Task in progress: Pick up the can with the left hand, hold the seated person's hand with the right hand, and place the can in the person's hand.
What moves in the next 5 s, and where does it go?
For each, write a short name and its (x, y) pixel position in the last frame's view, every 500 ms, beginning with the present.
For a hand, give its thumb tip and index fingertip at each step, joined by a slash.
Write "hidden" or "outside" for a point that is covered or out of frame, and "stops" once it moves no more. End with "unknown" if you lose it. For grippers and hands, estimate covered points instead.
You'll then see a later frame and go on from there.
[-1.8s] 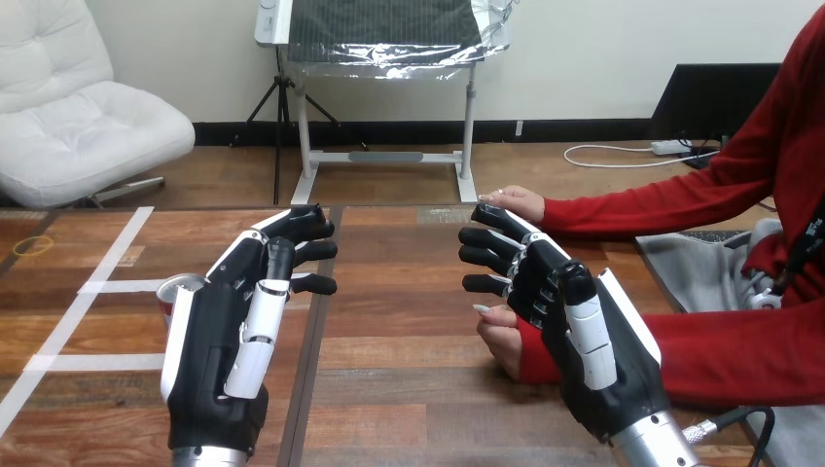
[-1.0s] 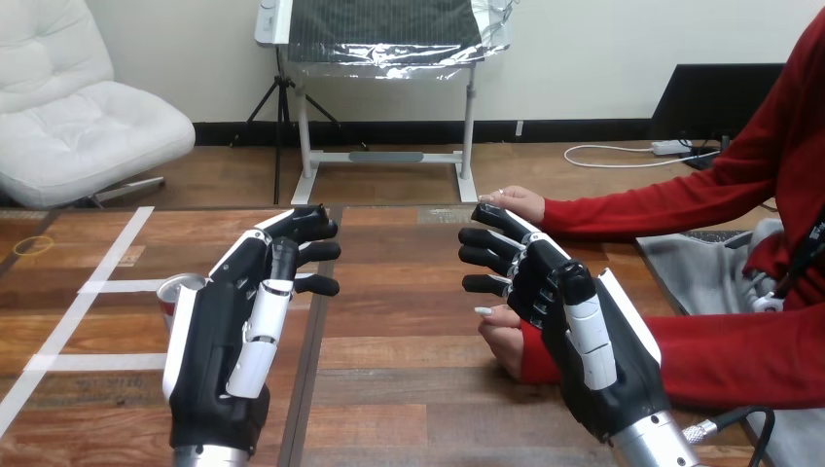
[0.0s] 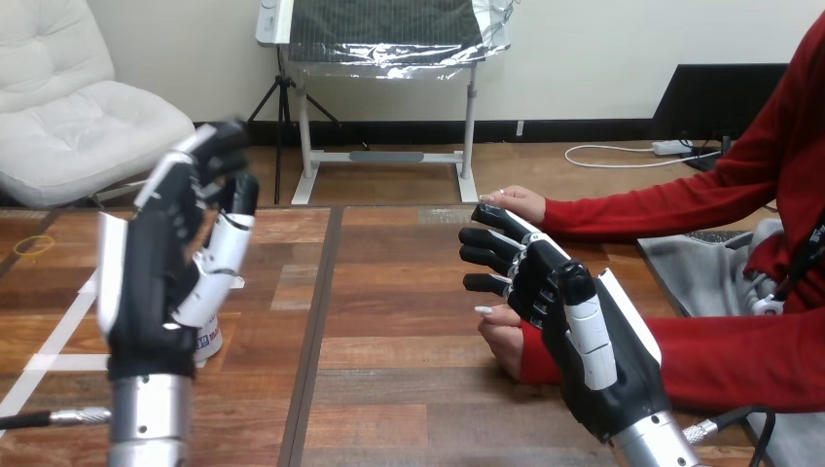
left robot hand: (246, 177)/(241, 125) (275, 200)/(201, 108) (299, 233)/(177, 111) (292, 251)/(155, 118) (267, 261)/(137, 138) (244, 256)/(129, 137) (231, 250)/(128, 132) (227, 254)/(135, 141) (232, 262)/(146, 157) (239, 271)/(158, 174) (242, 281)/(167, 192)

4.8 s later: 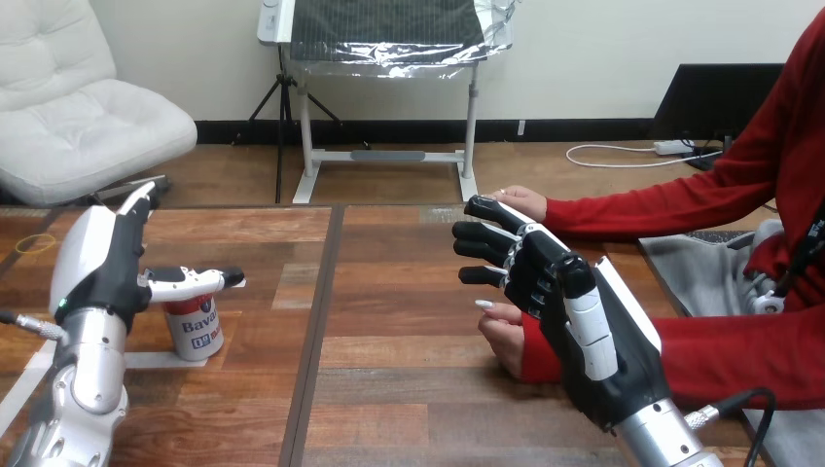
left robot hand: (242, 276)/(165, 184) (242, 288)/(170, 204) (241, 300)/(174, 223) (240, 312)/(179, 243) (233, 315)/(175, 245) (227, 319)/(171, 248) (222, 315)/(171, 254) (225, 317)/(178, 258) (229, 320)/(185, 262) (231, 323)/(190, 266) (231, 330)/(188, 270)

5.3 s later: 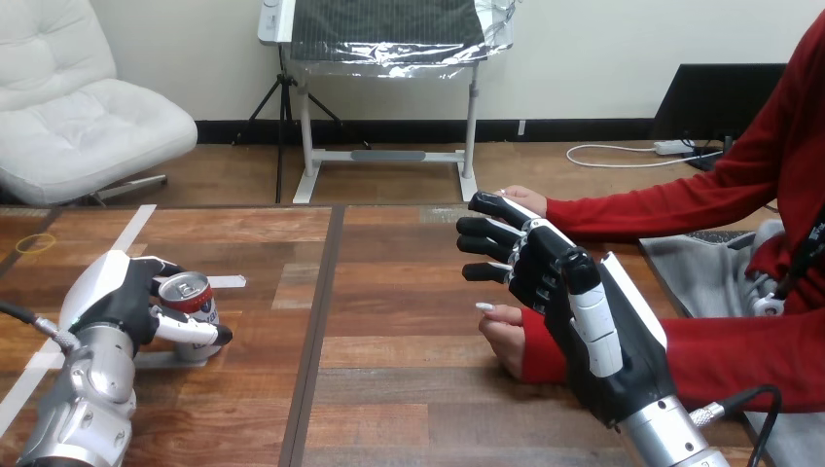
red and white can: (191, 317) (191, 317) (191, 317) (196, 320) (196, 321) (197, 317) (200, 317) (201, 312) (206, 294) (217, 284) (226, 294)
left robot hand: (231, 335)/(183, 272) (229, 338)/(180, 276) (228, 338)/(179, 277) (228, 324)/(191, 277) (231, 323)/(195, 279) (232, 316)/(193, 275) (235, 316)/(195, 273) (237, 311)/(197, 268) (242, 294)/(204, 253) (253, 285)/(217, 243) (262, 296)/(229, 253)
right robot hand: (576, 254)/(469, 200) (578, 251)/(471, 198) (579, 250)/(472, 197) (579, 249)/(470, 194) (579, 249)/(470, 194) (579, 249)/(470, 194) (577, 252)/(469, 196) (552, 258)/(467, 206) (507, 277)/(472, 231) (507, 273)/(508, 217) (514, 286)/(525, 224)

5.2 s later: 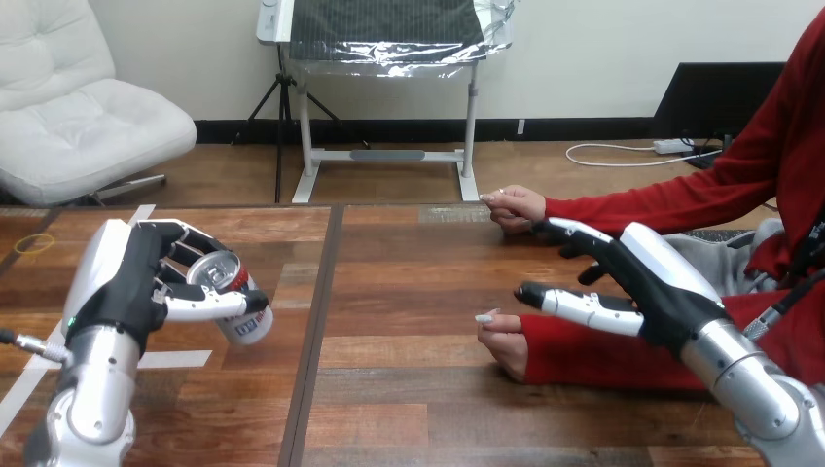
red and white can: (229, 298) (236, 293) (237, 276) stops
left robot hand: (266, 301)/(233, 257) (272, 295)/(239, 250) (272, 280)/(239, 232) (276, 280)/(242, 233) (277, 281)/(244, 234) (278, 282)/(246, 235) (280, 283)/(247, 236) (277, 281)/(244, 235) stops
right robot hand: (517, 292)/(532, 227) (531, 328)/(541, 254) (545, 361)/(547, 289) (553, 382)/(548, 294) (560, 384)/(553, 298) (568, 386)/(558, 303) (575, 388)/(563, 307) (572, 388)/(565, 307) (569, 387)/(567, 306) (566, 385)/(568, 304) (562, 374)/(566, 297)
human hand on the left: (476, 317)/(478, 334) (476, 317)/(478, 334) (476, 316)/(478, 333) (477, 316)/(478, 333) (473, 316)/(477, 333) (470, 316)/(475, 333) (467, 316)/(473, 333) (462, 321)/(470, 337) (458, 325)/(468, 340) (457, 322)/(466, 336) (468, 286)/(472, 301)

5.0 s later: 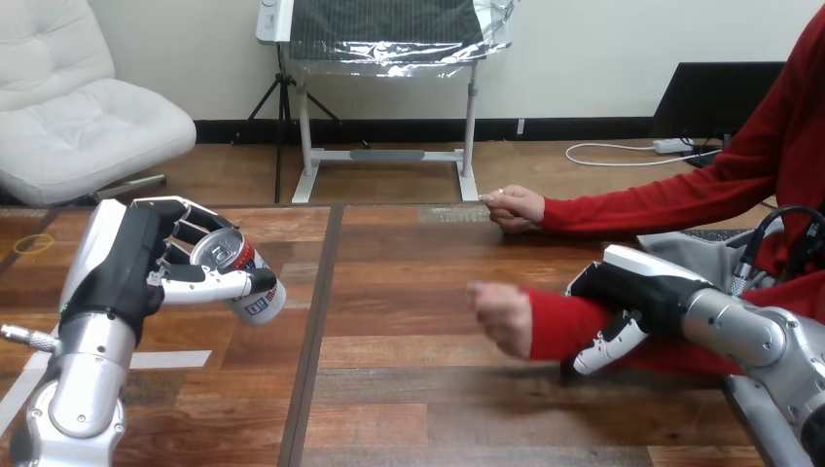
red and white can: (239, 277) (240, 277) (243, 275) (248, 263) (256, 247) (269, 235) (298, 230) (336, 232) (384, 245) (405, 260) (412, 272)
left robot hand: (275, 279)/(240, 233) (276, 280)/(240, 233) (278, 277)/(243, 231) (284, 265)/(247, 218) (292, 251)/(251, 200) (304, 239)/(261, 186) (331, 234)/(296, 181) (366, 238)/(334, 186) (412, 251)/(389, 202) (434, 266)/(414, 216) (444, 277)/(425, 229)
right robot hand: (562, 374)/(566, 297) (556, 351)/(567, 275) (548, 329)/(570, 256) (547, 318)/(572, 247) (547, 317)/(571, 247) (544, 319)/(569, 249) (539, 322)/(563, 252) (529, 327)/(551, 256) (510, 331)/(534, 260) (501, 334)/(526, 263) (496, 337)/(521, 265)
human hand on the left: (468, 286)/(472, 301) (486, 240)/(489, 255) (493, 217)/(495, 235) (495, 215)/(495, 232) (487, 221)/(482, 237) (473, 227)/(462, 245) (457, 233)/(442, 261) (444, 235)/(416, 278) (433, 227)/(396, 285) (428, 233)/(386, 292) (431, 252)/(390, 298)

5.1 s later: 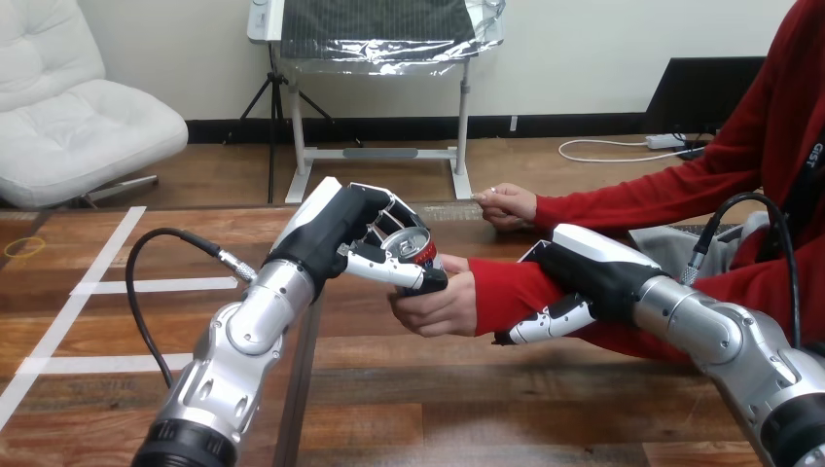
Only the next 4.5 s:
red and white can: (414, 275) (417, 277) (420, 279) (423, 275) (425, 264) (423, 259) (425, 254) (429, 268) (432, 297) (435, 325)
left robot hand: (446, 279)/(427, 231) (449, 281)/(430, 234) (452, 283)/(434, 237) (455, 278)/(438, 230) (458, 256)/(439, 201) (447, 220)/(414, 156) (397, 196)/(368, 146) (346, 195)/(334, 157) (308, 205)/(312, 173) (269, 215)/(291, 188)
right robot hand: (495, 338)/(520, 266) (495, 339)/(520, 266) (495, 340)/(521, 267) (494, 338)/(520, 265) (489, 331)/(519, 259) (485, 327)/(516, 255) (477, 323)/(515, 253) (471, 319)/(504, 260) (467, 317)/(486, 272) (463, 315)/(468, 284)
human hand on the left: (432, 255)/(391, 299) (434, 256)/(394, 302) (435, 257)/(396, 304) (439, 252)/(400, 299) (443, 242)/(398, 284) (445, 239)/(395, 274) (448, 236)/(395, 265) (448, 248)/(400, 280) (448, 269)/(408, 312) (447, 291)/(416, 344)

